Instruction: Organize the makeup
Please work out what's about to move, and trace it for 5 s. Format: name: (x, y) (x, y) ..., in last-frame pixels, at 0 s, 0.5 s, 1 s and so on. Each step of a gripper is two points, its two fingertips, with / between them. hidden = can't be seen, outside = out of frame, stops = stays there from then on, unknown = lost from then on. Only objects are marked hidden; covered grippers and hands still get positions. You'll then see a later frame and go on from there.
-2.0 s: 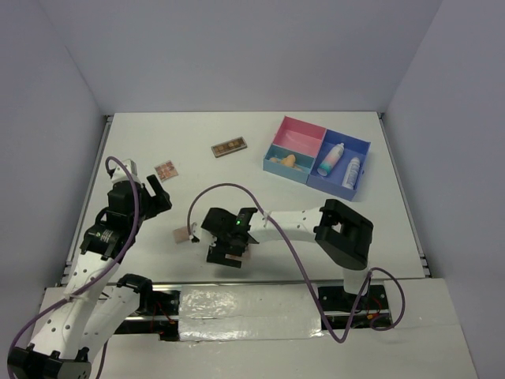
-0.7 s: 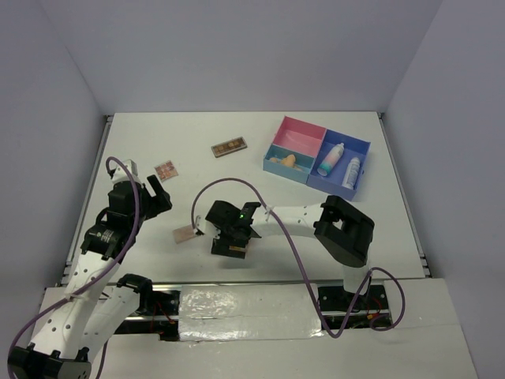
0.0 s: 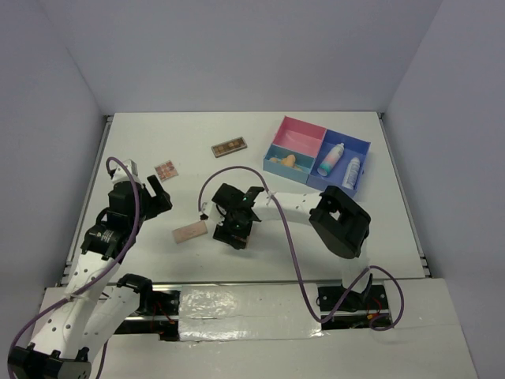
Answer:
small multicolour square palette: (240, 239) (252, 203) (299, 125) (304, 132) (307, 139) (307, 144) stops
robot's left gripper: (143, 203)/(167, 194) (164, 209)/(169, 207) (164, 215)/(184, 208) (168, 216)/(188, 209) (166, 218)/(189, 210) (165, 218)/(188, 210) (166, 219)/(186, 211) (169, 223)/(181, 217) (173, 249)/(188, 228) (173, 240)/(191, 222) (185, 239)/(199, 218)
robot's right gripper: (237, 248)/(242, 229) (249, 220)/(256, 204) (294, 127)/(311, 119) (297, 139)/(314, 134) (298, 141)/(315, 135) (296, 144)/(317, 137) (300, 137)/(322, 129) (293, 152)/(304, 143) (286, 172)/(301, 160) stops

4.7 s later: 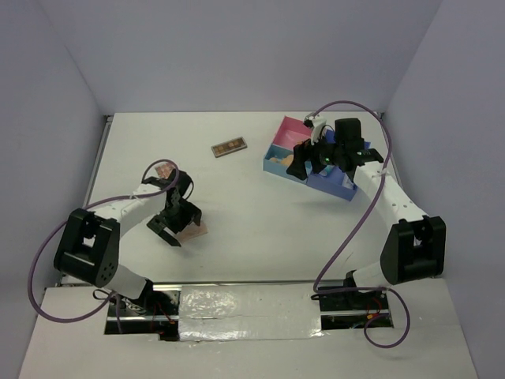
beige-pink rectangular palette: (190, 231) (190, 230) (190, 228) (191, 227) (190, 212) (220, 186) (254, 159) (276, 146) (294, 136) (299, 140) (304, 145)
robot's left gripper: (179, 244)/(196, 225) (188, 239)/(200, 218) (187, 240)/(194, 218) (187, 234)/(192, 220) (182, 218)/(191, 207) (209, 189)/(220, 183) (267, 138)/(275, 134) (290, 141)/(296, 135) (289, 139)/(296, 131) (290, 139)/(300, 124) (285, 135)/(294, 126)
robot's right gripper: (287, 171)/(303, 159) (288, 172)/(304, 160) (288, 173)/(305, 160) (290, 173)/(307, 161) (291, 172)/(308, 160) (293, 171)/(310, 159) (311, 160)/(314, 158) (316, 159)/(318, 157) (315, 159)/(318, 158) (314, 161)/(317, 159) (308, 166)/(319, 159)

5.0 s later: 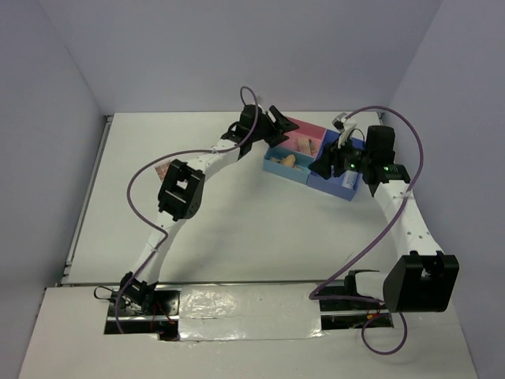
square nine-pan eyeshadow palette: (166, 171) (166, 171) (166, 171) (166, 171) (166, 171) (165, 171) (165, 173) (179, 183) (233, 197) (246, 200) (246, 199)
robot's left gripper: (287, 137)/(297, 126) (207, 126)/(217, 125) (143, 173)/(166, 165) (151, 177)/(172, 166) (156, 177)/(176, 166) (154, 177)/(173, 168) (156, 177)/(173, 170) (169, 186)/(186, 180) (229, 197)/(242, 202) (237, 197)/(249, 205) (237, 193)/(250, 202)
robot's right gripper: (309, 165)/(318, 159) (293, 171)/(304, 157) (268, 176)/(281, 159) (269, 176)/(284, 160) (269, 177)/(283, 162) (269, 178)/(283, 163) (268, 179)/(282, 164) (268, 180)/(274, 174) (251, 181)/(257, 179) (240, 197)/(249, 196) (240, 200)/(245, 199)

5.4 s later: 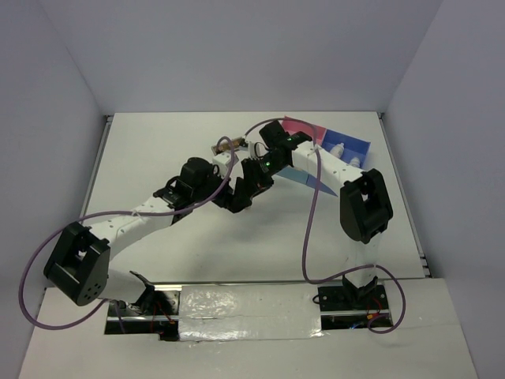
square nine-pan eyeshadow palette: (246, 197) (251, 173) (295, 132) (305, 142) (307, 144) hidden hidden hidden hidden hidden hidden
robot's left gripper: (234, 191)/(250, 201) (226, 183)/(245, 194) (195, 184)/(220, 188) (178, 193)/(204, 192) (188, 185)/(211, 186) (207, 149)/(226, 158) (215, 138)/(231, 149) (213, 133)/(230, 142) (217, 142)/(234, 151) (219, 147)/(234, 156) (219, 155)/(231, 161)
robot's right gripper: (242, 200)/(244, 200) (252, 175)/(254, 175) (296, 134)/(299, 132) (301, 141)/(310, 136) (291, 145)/(309, 131) (285, 163)/(288, 150) (284, 175)/(287, 158) (282, 174)/(285, 158) (281, 170)/(284, 153) (282, 171)/(285, 155) (282, 174)/(287, 159)

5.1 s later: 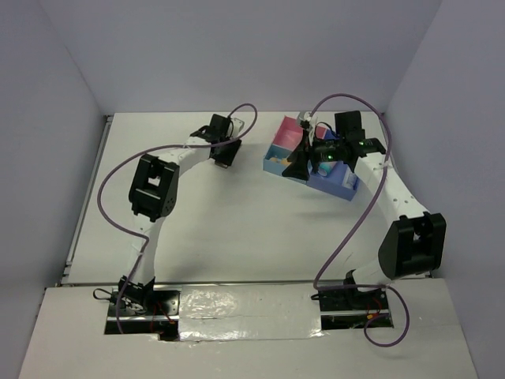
long brown eyeshadow palette: (228, 153) (228, 169) (236, 183) (240, 184) (242, 185) (260, 171) (297, 138) (307, 136) (294, 141) stops
robot's left gripper: (218, 156)/(230, 162) (214, 166)/(227, 171) (226, 189)/(239, 194) (232, 189)/(244, 194) (232, 192)/(245, 197) (228, 186)/(248, 193) (204, 188)/(227, 192) (192, 192)/(215, 194) (195, 196)/(201, 196) (191, 179)/(214, 183) (190, 174)/(212, 178)
robot's right gripper: (282, 173)/(287, 160) (269, 169)/(278, 166) (243, 174)/(256, 175) (243, 174)/(250, 175) (242, 176)/(244, 177) (257, 165)/(259, 166) (296, 118)/(299, 117) (300, 129)/(307, 122) (289, 134)/(310, 119) (300, 142)/(324, 124) (306, 156)/(332, 144)

